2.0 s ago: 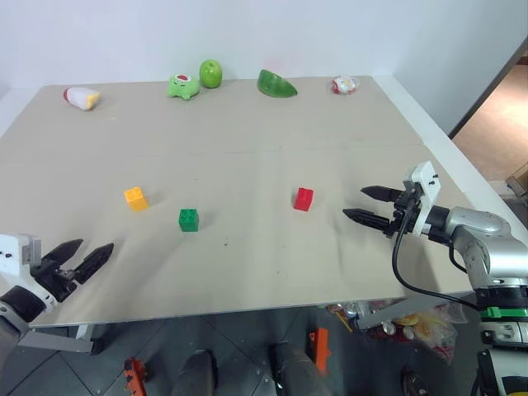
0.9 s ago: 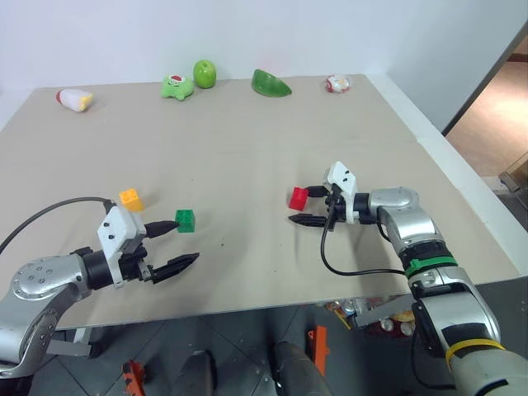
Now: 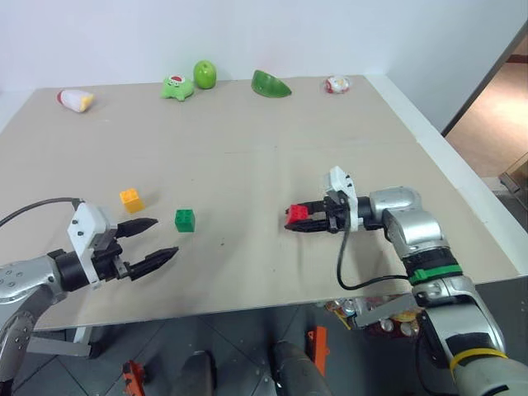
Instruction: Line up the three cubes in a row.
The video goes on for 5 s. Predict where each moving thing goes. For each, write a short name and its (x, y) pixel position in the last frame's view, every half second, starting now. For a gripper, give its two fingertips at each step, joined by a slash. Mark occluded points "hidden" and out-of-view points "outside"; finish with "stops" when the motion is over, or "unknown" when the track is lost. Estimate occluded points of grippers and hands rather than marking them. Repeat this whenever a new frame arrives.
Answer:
red cube: (297, 215) (300, 246) (307, 239) stops
green cube: (186, 220) (186, 220) (186, 220) (186, 220) (186, 220) (185, 219) (184, 217) (204, 224) (236, 236) (249, 243) (247, 247)
left gripper: (158, 220)/(179, 247) (155, 229)/(174, 255) (156, 227)/(175, 255) (153, 226)/(172, 253) (151, 224)/(169, 249) (165, 219)/(180, 239) (179, 215)/(191, 228) (201, 220)/(212, 234) (234, 231)/(243, 247) (248, 235)/(254, 256) (250, 234)/(253, 261)
right gripper: (289, 208)/(284, 226) (291, 238)/(290, 258) (296, 232)/(297, 253) (299, 215)/(303, 250) (312, 159)/(314, 201) (300, 177)/(302, 219) (288, 194)/(290, 236) (299, 200)/(300, 238) (321, 207)/(318, 241) (331, 206)/(325, 239) (329, 202)/(323, 235)

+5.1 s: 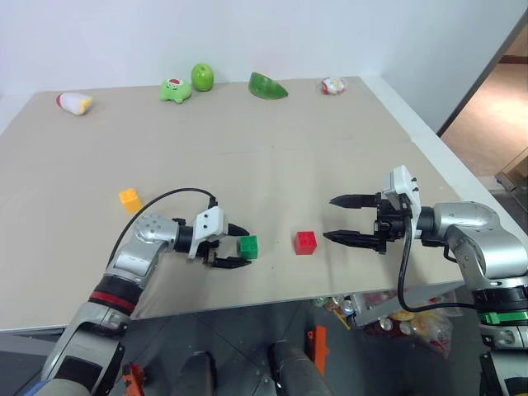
yellow cube: (130, 200) (129, 200) (128, 200) (128, 199) (128, 198) (137, 201) (175, 217) (205, 245) (188, 254) stops
left gripper: (250, 233)/(252, 262) (178, 237)/(191, 260) (109, 232)/(132, 246) (104, 209)/(130, 218) (121, 194)/(141, 202) (132, 201)/(148, 210) (171, 216)/(183, 227) (202, 241)/(211, 258) (184, 250)/(192, 267) stops
right gripper: (329, 201)/(323, 234) (293, 191)/(288, 228) (255, 181)/(252, 222) (247, 180)/(245, 223) (249, 176)/(245, 218) (255, 175)/(250, 216) (262, 176)/(257, 215) (281, 169)/(274, 207) stops

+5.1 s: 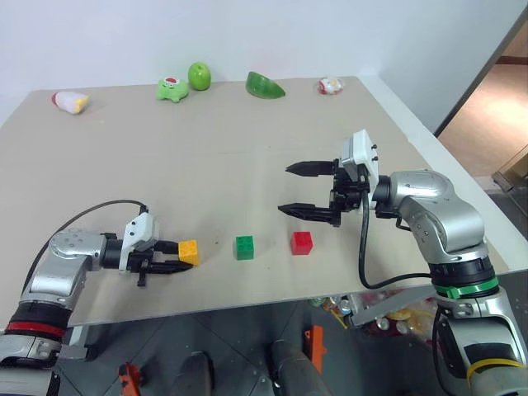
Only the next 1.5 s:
left gripper: (185, 249)/(194, 266) (186, 241)/(194, 257) (185, 242)/(193, 263) (163, 246)/(167, 279)
right gripper: (285, 169)/(277, 207) (285, 169)/(277, 207) (285, 169)/(278, 207) (299, 170)/(290, 207)

